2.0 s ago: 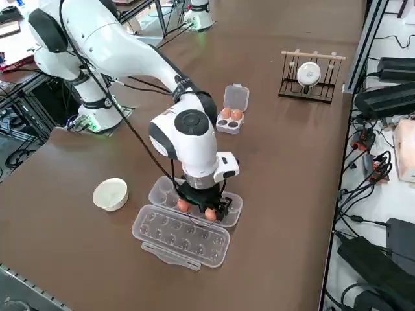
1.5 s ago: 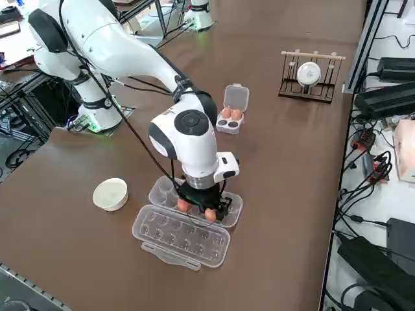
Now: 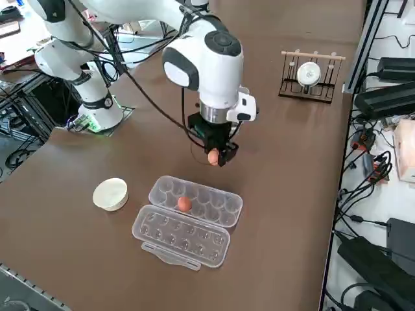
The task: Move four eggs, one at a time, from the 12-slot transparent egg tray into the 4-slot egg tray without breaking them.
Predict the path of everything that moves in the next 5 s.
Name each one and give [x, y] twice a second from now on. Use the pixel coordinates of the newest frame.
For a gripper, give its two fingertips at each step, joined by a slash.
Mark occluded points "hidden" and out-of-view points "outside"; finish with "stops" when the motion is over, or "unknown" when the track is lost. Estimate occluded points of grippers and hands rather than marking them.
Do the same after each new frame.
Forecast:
brown egg: [214, 157] [218, 138] [221, 123] [222, 117] [222, 112] [222, 112] [222, 114] [221, 117] stops
gripper: [220, 163]/[209, 153] [223, 141]/[216, 130] [225, 128]/[221, 117] [223, 122]/[222, 112] [223, 113]/[224, 104] [220, 117]/[221, 109] [221, 118]/[222, 109] [220, 119]/[221, 110] [221, 121]/[222, 112] [221, 122]/[222, 113] [221, 123]/[223, 109]

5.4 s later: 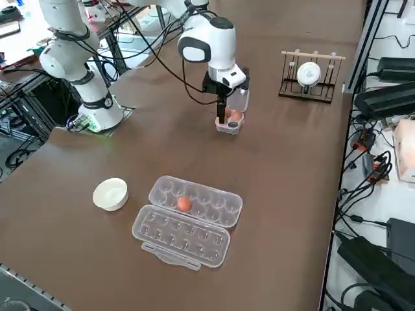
gripper: [222, 122]/[224, 108] [222, 128]/[225, 112] [209, 145]/[208, 126] [195, 163]/[186, 145] [191, 173]/[176, 158] [192, 187]/[172, 174] [197, 202]/[175, 191] [196, 204]/[174, 194] [196, 205]/[174, 195] stops

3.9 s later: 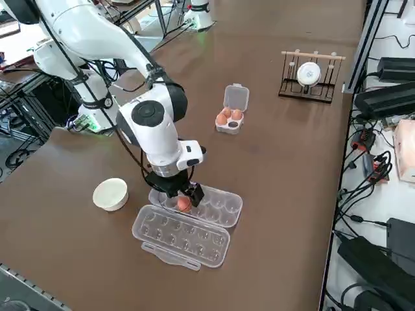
gripper: [196, 205]/[174, 194] [196, 205]/[175, 195] [194, 206]/[175, 197] [193, 207]/[174, 198] [193, 208]/[175, 199] [194, 210]/[177, 201] stops

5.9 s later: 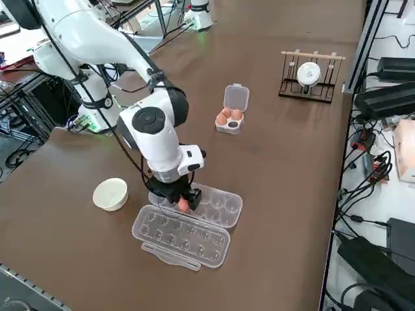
brown egg: [184, 204] [190, 186] [197, 168] [205, 150] [218, 135] [230, 121] stops
gripper: [193, 207]/[179, 201] [194, 199]/[179, 192] [200, 176]/[186, 168] [212, 156]/[201, 147] [224, 140]/[217, 130] [234, 127]/[230, 116] [239, 122]/[235, 112] [239, 122]/[236, 112] [239, 121]/[236, 111] [236, 120]/[234, 111] [233, 122]/[231, 112]

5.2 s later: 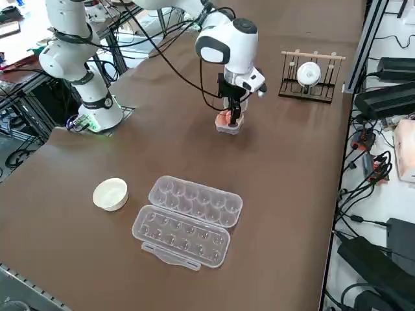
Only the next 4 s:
gripper: [232, 122]/[231, 113] [232, 123]/[231, 112] [233, 123]/[231, 107] [236, 121]/[234, 104] [237, 118]/[236, 101] [229, 107]/[230, 89] [210, 88]/[219, 71] [199, 64]/[210, 48] [187, 41]/[201, 25]

